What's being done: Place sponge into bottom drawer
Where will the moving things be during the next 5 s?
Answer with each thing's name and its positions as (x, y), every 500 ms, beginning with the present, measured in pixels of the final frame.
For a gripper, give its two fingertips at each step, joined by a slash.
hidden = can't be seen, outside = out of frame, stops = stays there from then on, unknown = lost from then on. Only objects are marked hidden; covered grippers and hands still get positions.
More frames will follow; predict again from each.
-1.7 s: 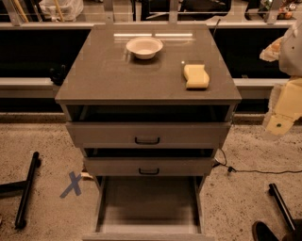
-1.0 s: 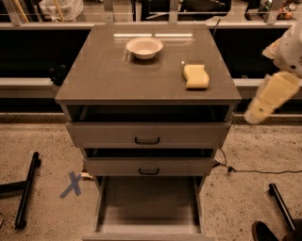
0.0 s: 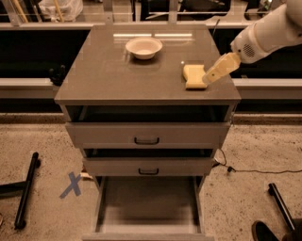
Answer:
yellow sponge: (196, 76) (196, 76) (196, 76) (196, 76) (195, 76) (192, 76) (189, 66) (183, 58) (173, 61) (168, 77) (163, 111)
robot gripper: (206, 81)/(209, 72) (197, 81)/(201, 71) (191, 84)/(195, 74) (188, 88)/(192, 76) (186, 86)/(190, 76) (186, 83)/(188, 75) (185, 73)/(188, 61) (183, 65)/(185, 48) (175, 67)/(176, 49) (171, 84)/(170, 66) (168, 119)/(165, 99)

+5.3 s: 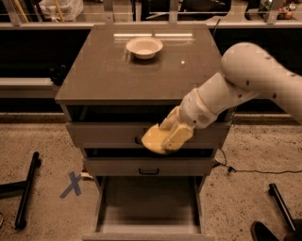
yellow sponge: (160, 139) (159, 148) (157, 156) (153, 163) (150, 170) (153, 174) (156, 179) (157, 184) (156, 187) (153, 197) (149, 200)
robot gripper: (165, 146)/(160, 128) (164, 155)/(160, 137) (161, 163)/(158, 145) (156, 170)/(155, 153) (151, 177)/(152, 160) (153, 180)/(155, 164) (155, 185)/(158, 172) (155, 188)/(158, 177) (155, 191)/(158, 181) (151, 199)/(153, 190) (146, 201)/(149, 194)

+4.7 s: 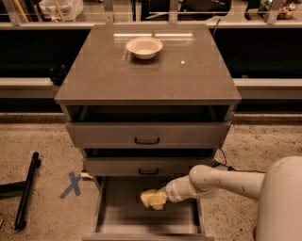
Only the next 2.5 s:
robot gripper: (149, 201)/(152, 193) (144, 201)/(147, 195) (143, 201)/(146, 194) (141, 200)/(145, 193) (144, 202)/(148, 196) (149, 203)/(151, 198)

